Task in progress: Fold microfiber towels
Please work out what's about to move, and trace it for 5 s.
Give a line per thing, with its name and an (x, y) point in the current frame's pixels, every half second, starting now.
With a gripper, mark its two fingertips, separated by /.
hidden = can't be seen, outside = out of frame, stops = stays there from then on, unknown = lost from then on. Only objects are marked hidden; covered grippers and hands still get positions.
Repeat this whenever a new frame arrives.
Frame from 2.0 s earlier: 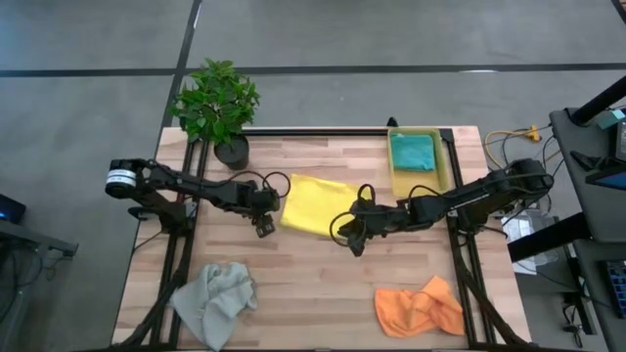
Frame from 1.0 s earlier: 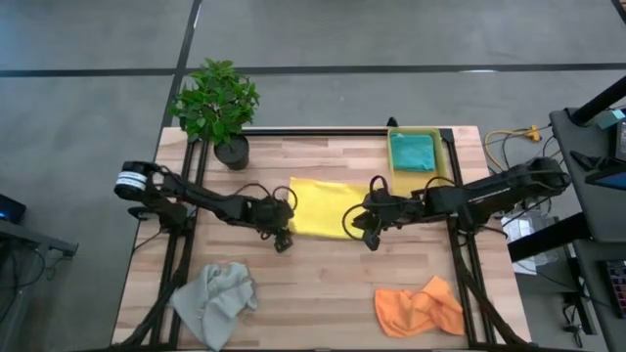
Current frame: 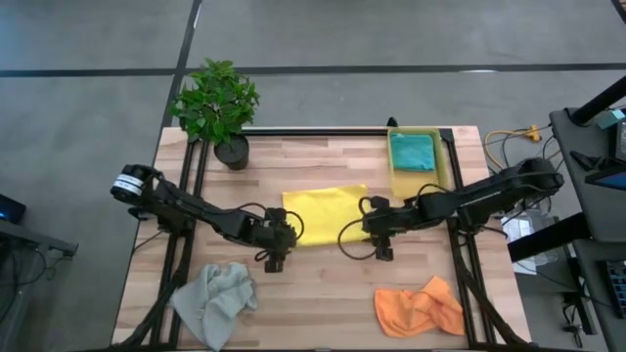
yellow microfiber towel: (327, 215) (327, 215) (327, 215) (326, 217) (326, 221) (324, 223) (319, 218) (315, 215) (313, 210) (313, 205) (313, 200)
robot's left gripper: (292, 236)/(291, 250) (293, 238)/(293, 251) (291, 237)/(291, 250) (289, 238)/(288, 249) (285, 242)/(285, 242) (284, 236)/(284, 236) (279, 225)/(279, 225) (275, 216)/(275, 216) (269, 210)/(269, 210) (269, 197)/(269, 197) (264, 181)/(269, 187)
robot's right gripper: (362, 241)/(362, 231) (363, 246)/(361, 237) (370, 243)/(368, 234) (371, 242)/(370, 234) (370, 241)/(370, 241) (369, 239)/(369, 239) (361, 222)/(361, 222) (351, 211)/(351, 211) (350, 204)/(350, 204) (349, 196)/(349, 196) (352, 193)/(353, 191)

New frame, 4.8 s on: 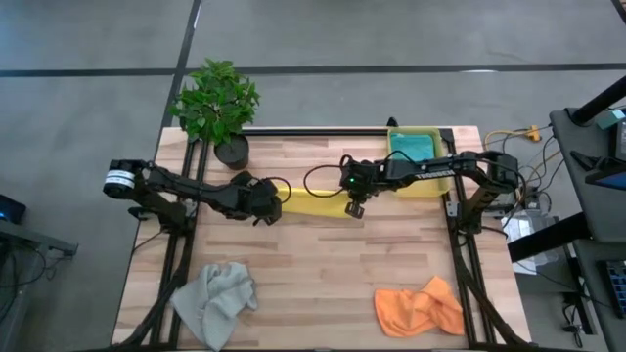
yellow microfiber towel: (313, 201) (314, 199) (322, 199) (339, 205) (350, 208) (352, 207) (346, 204) (333, 212) (326, 220) stops
robot's left gripper: (266, 189)/(268, 191) (264, 180)/(272, 189) (263, 192)/(263, 193) (296, 217)/(296, 217) (317, 232)/(317, 232) (341, 211)/(341, 211) (352, 201)/(352, 201) (325, 205)/(325, 205) (327, 202)/(327, 202) (308, 210)/(308, 210) (274, 235)/(274, 235)
robot's right gripper: (350, 195)/(350, 194) (353, 182)/(356, 177) (351, 184)/(355, 179) (361, 196)/(363, 191) (364, 211)/(365, 208) (370, 226)/(371, 223) (376, 236)/(378, 233) (376, 231)/(377, 228) (376, 225)/(377, 222) (369, 208)/(371, 205) (343, 239)/(344, 236)

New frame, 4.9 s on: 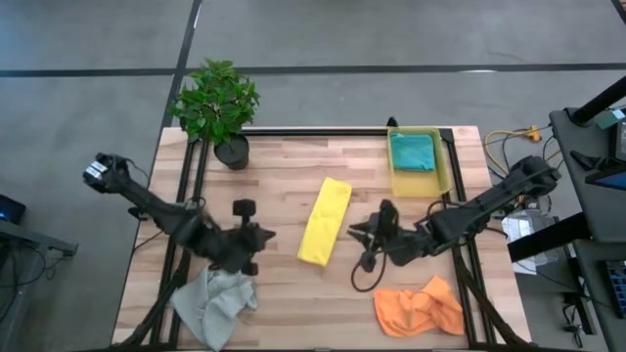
robot's left gripper: (275, 232)/(275, 232) (269, 232)/(269, 232) (264, 242)/(264, 242) (263, 242)/(263, 242) (268, 245)/(268, 245) (277, 247)/(277, 247) (286, 237)/(286, 250) (295, 242)/(294, 259) (299, 243)/(299, 260) (303, 238)/(304, 253) (304, 248)/(304, 248)
robot's right gripper: (347, 232)/(348, 228) (328, 276)/(327, 265) (326, 262)/(320, 251) (327, 267)/(320, 257) (324, 267)/(318, 259) (320, 263)/(320, 263) (317, 255)/(317, 255) (314, 249)/(314, 249) (313, 248)/(313, 248) stops

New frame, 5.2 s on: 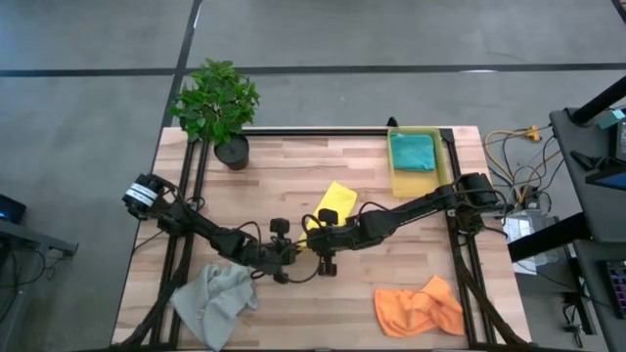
yellow microfiber towel: (328, 220) (325, 221) (322, 226) (320, 232) (321, 236) (318, 237) (319, 236) (320, 235) (323, 232) (329, 225) (331, 221)
robot's left gripper: (303, 248)/(303, 248) (298, 249)/(298, 249) (298, 251)/(298, 251) (293, 251)/(293, 251) (293, 250)/(293, 250) (292, 254)/(292, 254) (296, 247)/(296, 247) (297, 250)/(297, 250) (317, 233)/(317, 233) (324, 221)/(324, 221) (324, 220)/(324, 220)
robot's right gripper: (309, 246)/(309, 245) (316, 238)/(317, 233) (312, 229)/(312, 229) (317, 232)/(317, 232) (324, 247)/(324, 247) (318, 251)/(318, 251) (316, 256)/(316, 256) (334, 256)/(334, 256) (341, 263)/(341, 263) (344, 263)/(344, 263) (347, 231)/(347, 231)

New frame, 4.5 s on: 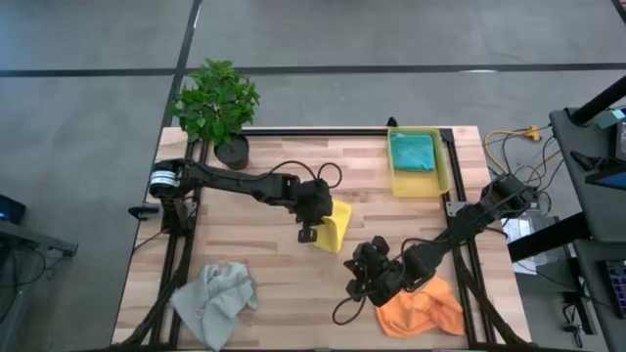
yellow microfiber towel: (329, 225) (331, 221) (333, 217) (335, 215) (339, 221) (327, 228) (312, 231) (320, 232) stops
robot's left gripper: (324, 221)/(324, 221) (324, 220)/(324, 220) (325, 217)/(325, 217) (328, 210)/(328, 210) (324, 212)/(324, 212) (302, 231)/(302, 231) (293, 246)/(293, 246) (303, 245)/(303, 245) (308, 241)/(308, 241) (317, 230)/(317, 230) (320, 226)/(320, 226)
robot's right gripper: (344, 263)/(344, 263) (347, 231)/(347, 231) (341, 234)/(341, 234) (340, 241)/(340, 241) (340, 251)/(340, 251) (338, 234)/(338, 234) (322, 234)/(322, 234) (336, 242)/(336, 242) (336, 237)/(336, 237) (330, 242)/(330, 242) (330, 244)/(330, 244)

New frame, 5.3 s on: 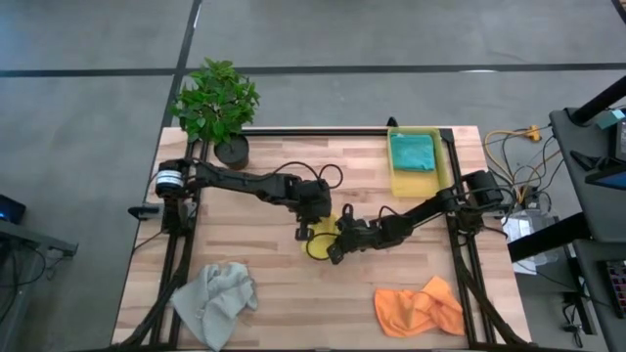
robot's left gripper: (321, 219)/(321, 219) (323, 220)/(323, 220) (321, 208)/(320, 214) (317, 198)/(316, 213) (315, 214)/(315, 215) (318, 220)/(318, 220) (320, 231)/(320, 231) (319, 224)/(319, 224) (318, 220)/(318, 220) (316, 225)/(316, 225) (317, 226)/(317, 226)
robot's right gripper: (330, 244)/(330, 244) (329, 244)/(329, 244) (329, 244)/(329, 244) (332, 243)/(332, 243) (342, 232)/(342, 232) (328, 241)/(330, 233) (329, 240)/(334, 223) (332, 240)/(336, 223) (331, 259)/(329, 241) (326, 252)/(325, 237) (330, 250)/(329, 240)

